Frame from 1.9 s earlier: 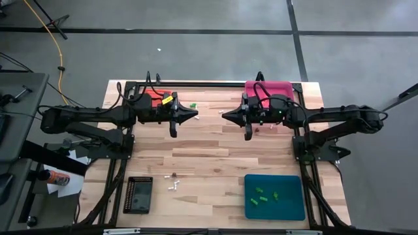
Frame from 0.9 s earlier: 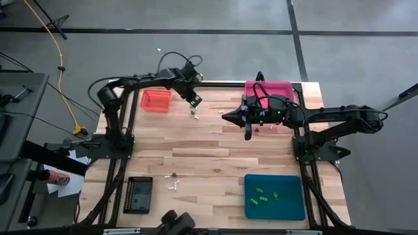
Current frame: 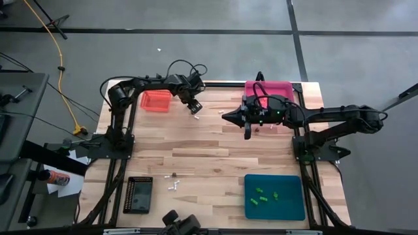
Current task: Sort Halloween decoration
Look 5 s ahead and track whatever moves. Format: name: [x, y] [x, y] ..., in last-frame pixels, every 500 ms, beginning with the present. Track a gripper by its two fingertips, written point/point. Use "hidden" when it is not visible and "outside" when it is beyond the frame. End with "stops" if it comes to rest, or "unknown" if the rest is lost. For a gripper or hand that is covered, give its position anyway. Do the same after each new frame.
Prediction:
robot's left gripper: [190, 103]/[193, 107] [190, 105]/[191, 106] [202, 92]/[202, 92] [195, 114]/[195, 114] [194, 114]/[194, 114] [196, 125]/[196, 125] [196, 124]/[196, 124] [196, 123]/[196, 123] [196, 123]/[196, 123] [196, 123]/[196, 123] [194, 114]/[194, 114]
robot's right gripper: [223, 116]/[223, 116] [223, 120]/[223, 120] [223, 115]/[223, 115] [223, 112]/[223, 112] [223, 112]/[223, 112] [211, 124]/[211, 121] [234, 130]/[237, 126] [233, 130]/[238, 129] [234, 128]/[240, 127] [236, 130]/[240, 129] [230, 122]/[230, 122]

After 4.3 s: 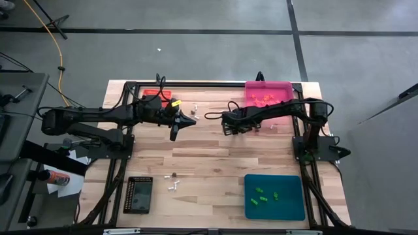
small green decoration: hidden hidden hidden [216, 116] [223, 142] hidden hidden hidden hidden [272, 208] [272, 208]
robot's left gripper: [196, 123]/[196, 123] [196, 121]/[196, 121] [192, 110]/[192, 110] stops
robot's right gripper: [236, 130]/[242, 129] [237, 129]/[237, 129] [217, 112]/[217, 112] [215, 111]/[215, 111] [233, 158]/[233, 157] [283, 207]/[284, 206] [280, 208]/[281, 208] [273, 208]/[274, 205] [280, 202]/[281, 191] [256, 151]/[262, 149] [253, 131]/[260, 132]

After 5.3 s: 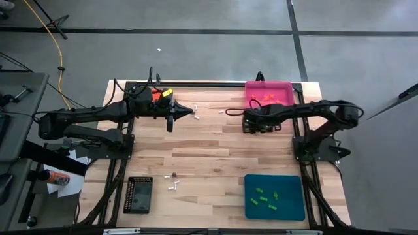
robot's left gripper: [193, 111]/[193, 111] [192, 113]/[192, 113] [192, 113]/[192, 113] [192, 113]/[192, 113] [192, 113]/[192, 113] [192, 113]/[192, 113] [192, 112]/[192, 112] [192, 113]/[192, 113] [192, 112]/[192, 112] [192, 112]/[192, 112] [189, 92]/[189, 92]
robot's right gripper: [253, 130]/[262, 130] [252, 132]/[260, 132] [254, 131]/[257, 131] [255, 134]/[257, 134] [251, 127]/[260, 127] [250, 129]/[260, 129] [251, 131]/[260, 130] [254, 131]/[257, 130] [251, 130]/[254, 130] [218, 108]/[219, 107] [212, 108]/[213, 108]

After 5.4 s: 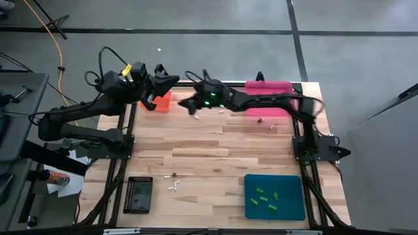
robot's left gripper: [180, 78]/[180, 78] [182, 81]/[182, 81] [184, 84]/[184, 84] [184, 84]/[184, 84] [187, 87]/[187, 87] [178, 94]/[178, 94] [167, 102]/[167, 102] [170, 100]/[170, 100] [172, 97]/[172, 97] [179, 90]/[179, 90] [184, 94]/[185, 95]
robot's right gripper: [180, 103]/[182, 102] [159, 95]/[160, 95] [163, 98]/[167, 97] [158, 102]/[162, 99] [201, 90]/[201, 90] [240, 109]/[240, 109] [245, 111]/[245, 111] [245, 111]/[245, 111] [245, 111]/[245, 111] [242, 105]/[242, 105] [242, 105]/[242, 105]

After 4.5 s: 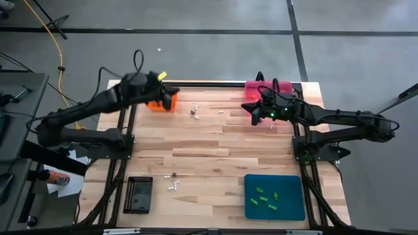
small brown decoration: [193, 112] [193, 112] [193, 112] hidden hidden hidden [178, 142] [181, 151] hidden hidden hidden
robot's left gripper: [179, 90]/[179, 90] [184, 94]/[185, 95] [192, 100]/[197, 105] [190, 108]/[196, 113] [190, 110]/[196, 115] [191, 112]/[192, 113] [191, 112]/[191, 112] [192, 113]/[192, 114] [176, 140]/[180, 144] [178, 144]/[184, 152] [178, 148]/[184, 156]

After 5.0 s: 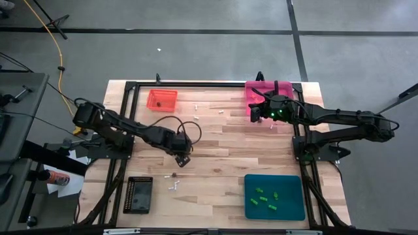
robot's left gripper: [178, 148]/[184, 156] [179, 149]/[184, 156] [181, 153]/[182, 154] [181, 153]/[182, 154] [182, 149]/[183, 151] [204, 126]/[204, 128] [203, 118]/[202, 121] [203, 115]/[203, 118] [174, 79]/[177, 80] [162, 98]/[164, 99] [161, 100]/[165, 101]
robot's right gripper: [249, 105]/[249, 105] [249, 105]/[249, 105] [250, 105]/[250, 105] [250, 105]/[250, 105] [250, 105]/[250, 105] [249, 105]/[249, 105] [237, 109]/[237, 109] [234, 110]/[234, 110] [232, 107]/[232, 107] stops

